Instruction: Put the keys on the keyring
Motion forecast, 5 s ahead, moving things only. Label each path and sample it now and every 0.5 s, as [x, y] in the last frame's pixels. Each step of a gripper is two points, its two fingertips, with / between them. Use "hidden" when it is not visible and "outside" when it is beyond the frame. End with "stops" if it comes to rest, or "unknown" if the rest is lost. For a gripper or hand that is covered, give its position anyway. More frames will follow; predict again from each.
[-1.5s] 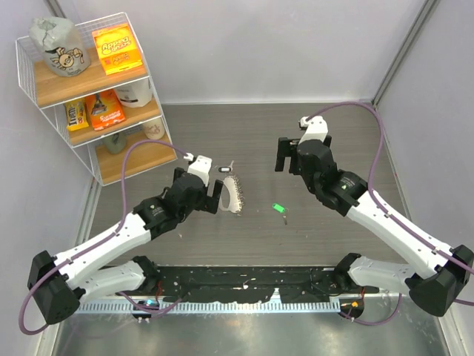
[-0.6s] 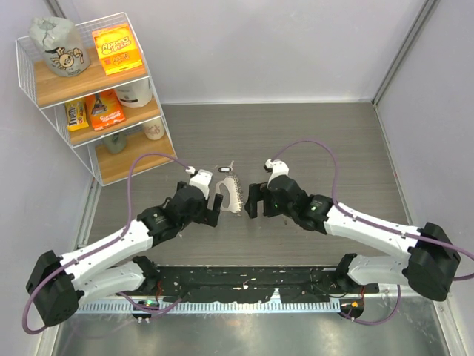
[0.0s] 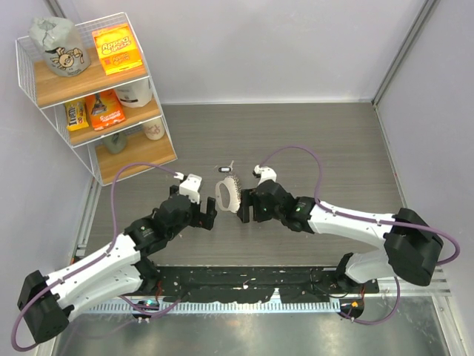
robot's left gripper: [192, 203]/[216, 211] [189, 202]/[213, 210] [182, 200]/[205, 207] [182, 200]/[205, 207] [183, 201]/[206, 207] [184, 201]/[207, 208] [185, 201]/[208, 208] [184, 201]/[208, 207] [184, 201]/[208, 208] stops
robot's right gripper: [239, 214]/[257, 210] [238, 221]/[250, 199] [248, 226]/[247, 206] [229, 215]/[237, 197] [242, 202]/[264, 193] [236, 219]/[251, 217] [233, 211]/[243, 212] [234, 213]/[243, 213] [234, 203]/[248, 192] [248, 225]/[247, 204] [239, 224]/[235, 211]

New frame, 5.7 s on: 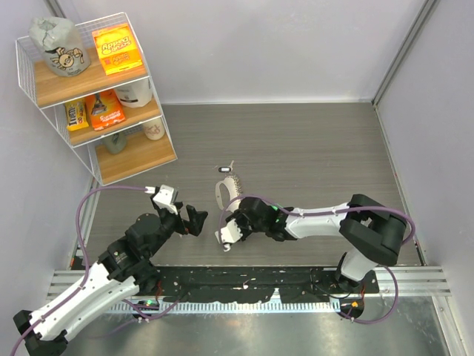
metal keyring holder plate: [230, 194] [229, 193] [229, 198] [230, 207] [233, 220] [234, 222] [234, 224] [232, 230] [230, 230] [230, 233] [231, 236]
key with black tag: [226, 168] [226, 168] [229, 175] [231, 191] [227, 224] [233, 233] [237, 238] [233, 244] [231, 245] [233, 250] [235, 254]
robot's left gripper: [184, 204]/[207, 211] [183, 204]/[207, 211] [183, 204]/[206, 211] [187, 205]/[209, 214] [206, 209]/[221, 224] [218, 207]/[228, 225] [226, 210]/[231, 226] [227, 217]/[228, 227] [229, 220]/[229, 226] [229, 223]/[229, 223] [230, 227]/[230, 227]
robot's right gripper: [239, 219]/[235, 212] [237, 215]/[236, 212] [237, 215]/[237, 215] [236, 210]/[236, 209] [238, 215]/[238, 215] [239, 215]/[239, 214] [236, 218]/[237, 217] [234, 222]/[234, 222] [231, 225]/[231, 224] [231, 225]/[231, 225] [235, 229]/[235, 221]

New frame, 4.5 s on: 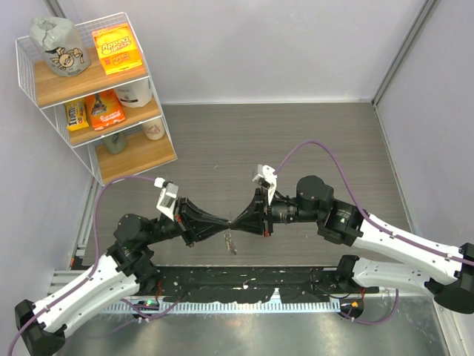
metal keyring holder plate: [230, 233] [231, 236] [232, 239] [233, 242] [232, 240] [249, 253] [265, 238] [274, 243] [277, 249] stops
key with black tag: [233, 251] [235, 254] [236, 258] [237, 261] [233, 254] [254, 276] [257, 250] [266, 263] [280, 267] [264, 263] [269, 270]
robot's left gripper: [229, 223]/[229, 223] [230, 227]/[230, 227] [232, 231]/[232, 231] [232, 231]/[232, 231] [232, 231]/[232, 232] [233, 218]/[232, 235] [255, 204]/[260, 214] [283, 198]/[288, 208] [282, 196]/[287, 208] [283, 201]/[286, 213] [286, 201]/[289, 213]
robot's right gripper: [231, 225]/[231, 225] [235, 229]/[235, 221] [237, 237]/[236, 229] [235, 237]/[234, 232] [233, 237]/[233, 236] [250, 241]/[250, 241] [272, 232]/[272, 232] [277, 235]/[277, 235] [279, 241]/[279, 240] [279, 245]/[279, 244] [279, 246]/[279, 246]

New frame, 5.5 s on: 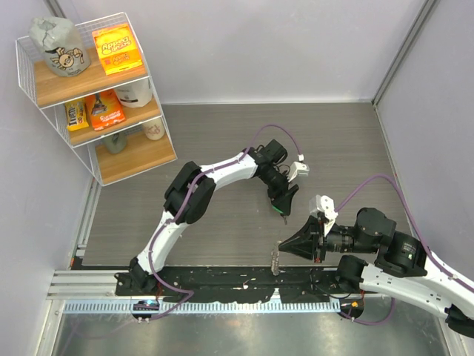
metal keyring holder plate: [276, 254] [276, 253] [276, 253] [276, 253] [280, 252] [283, 248] [278, 238] [271, 214] [264, 200] [258, 194] [254, 190]
key with green tag: [280, 212] [280, 212] [280, 213] [280, 213] [282, 208] [274, 201] [257, 204] [244, 205] [242, 200] [242, 196] [244, 193]
key with black tag: [276, 272] [273, 272] [271, 271] [271, 271] [275, 270] [278, 267] [272, 258] [267, 235] [261, 223] [255, 218] [252, 213]
robot's left gripper: [288, 205]/[291, 214] [289, 207]/[290, 213] [289, 210]/[290, 215] [289, 214]/[289, 214] [285, 209]/[285, 209] [280, 194]/[280, 194] [258, 197]/[258, 197] [242, 196]/[242, 196] [243, 192]/[243, 192] [243, 186]/[243, 186] [246, 182]/[246, 183]
robot's right gripper: [278, 247]/[278, 247] [278, 247]/[278, 247] [278, 247]/[278, 247] [278, 247]/[278, 247] [283, 245]/[283, 245] [289, 240]/[289, 239] [283, 230]/[283, 230] [275, 204]/[275, 204] [267, 186]/[267, 186] [259, 181]/[259, 180] [255, 177]/[256, 177]

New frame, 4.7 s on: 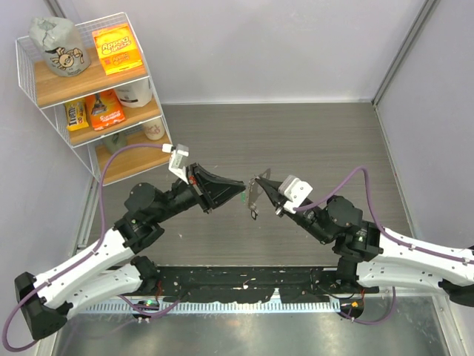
metal keyring holder plate: [256, 191] [253, 189] [251, 190] [249, 190] [248, 188] [247, 186] [248, 180] [254, 172] stops
key with green tag: [243, 194] [245, 192] [243, 190] [242, 189] [242, 187] [242, 185] [249, 183] [252, 174] [256, 169] [254, 170] [252, 173]
key with black tag: [254, 214] [250, 212] [246, 214] [244, 213] [243, 211] [242, 209] [241, 202] hidden [248, 189] [246, 188] [245, 193]
robot's left gripper: [244, 184]/[244, 185] [246, 181]/[246, 181] [244, 177]/[244, 177] [244, 177]/[244, 177] [243, 178]/[243, 178] [244, 175]/[244, 175] [247, 174]/[247, 174] [251, 183]/[255, 190] [245, 186]/[249, 197] [241, 183]/[246, 195] [240, 169]/[246, 182]
robot's right gripper: [258, 178]/[258, 178] [255, 178]/[255, 177] [254, 181]/[254, 180] [250, 182]/[250, 182] [249, 181]/[249, 181] [248, 176]/[248, 176] [249, 169]/[249, 169] [256, 163]/[256, 162] [261, 161]/[262, 160] [259, 162]/[259, 162] [254, 166]/[255, 166]

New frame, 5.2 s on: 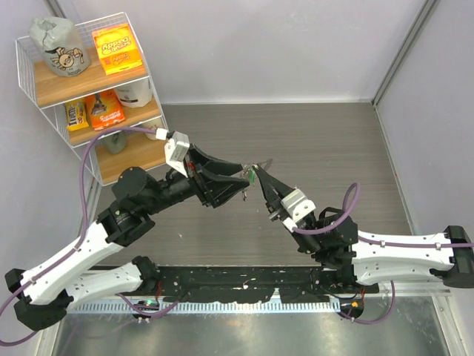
metal keyring holder plate: [254, 171] [253, 173] [251, 175] [250, 177] [249, 178] [250, 177] [252, 181] [255, 194] [248, 213] [244, 222] [243, 223]
key with green tag: [251, 174] [249, 176] [248, 177] [248, 178] [248, 179] [249, 179] [256, 183] [264, 198] [257, 213] [253, 220] [251, 222]
key with black tag: [244, 195] [245, 198] [244, 199] [241, 200] [241, 201] [242, 201] [241, 202] [248, 212] [242, 235] [239, 245] [238, 246]
robot's left gripper: [242, 167]/[248, 181] [245, 167]/[252, 179] [246, 167]/[252, 180] [247, 169]/[253, 182] [250, 172]/[254, 185] [248, 171]/[252, 186] [234, 171]/[237, 189] [230, 175]/[231, 198] [244, 195]/[239, 221] [247, 204]/[242, 226] [245, 207]/[243, 220]
robot's right gripper: [256, 166]/[256, 166] [255, 167]/[255, 167] [253, 169]/[253, 169] [252, 170]/[252, 169] [251, 170]/[251, 169] [251, 169]/[252, 169] [260, 170]/[261, 170] [261, 188]/[261, 188] [252, 207]/[252, 207] [245, 212]/[245, 211] [244, 213]/[244, 212]

